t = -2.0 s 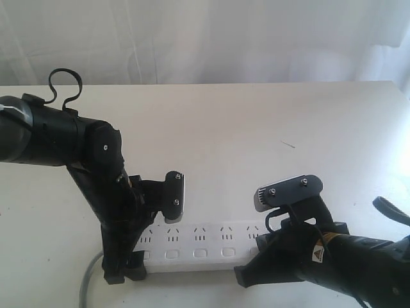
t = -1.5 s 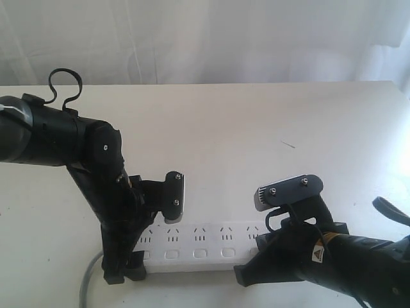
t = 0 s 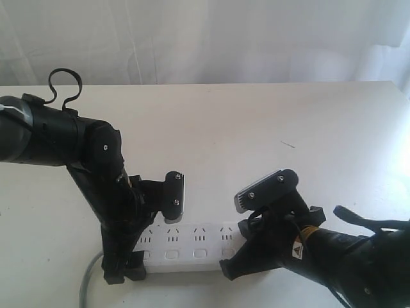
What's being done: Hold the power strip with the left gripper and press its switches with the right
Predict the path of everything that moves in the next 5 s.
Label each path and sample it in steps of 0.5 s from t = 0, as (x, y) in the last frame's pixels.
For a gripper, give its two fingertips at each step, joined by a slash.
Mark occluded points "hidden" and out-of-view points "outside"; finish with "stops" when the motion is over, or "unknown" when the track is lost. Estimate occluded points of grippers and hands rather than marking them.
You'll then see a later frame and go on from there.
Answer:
robot's left gripper: (167, 185)/(168, 232) (167, 185)/(168, 232) (167, 185)/(168, 232) (167, 186)/(168, 232) (166, 186)/(168, 232) (166, 185)/(167, 235) (162, 168)/(165, 225) (142, 114)/(156, 175) (85, 122)/(86, 126) outside outside
robot's right gripper: (242, 236)/(242, 236) (250, 247)/(250, 247) (255, 254)/(255, 254) (252, 253)/(252, 253) (254, 247)/(254, 247) (269, 160)/(269, 160) (284, 156)/(284, 156) (305, 133)/(305, 133) outside outside outside

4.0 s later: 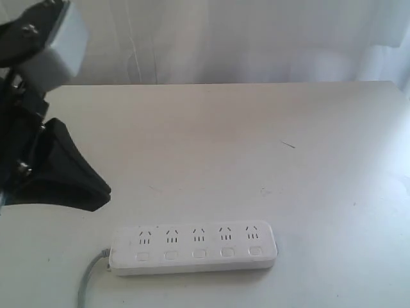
robot's left gripper: (85, 122)/(86, 126) outside outside outside outside outside outside outside outside outside outside

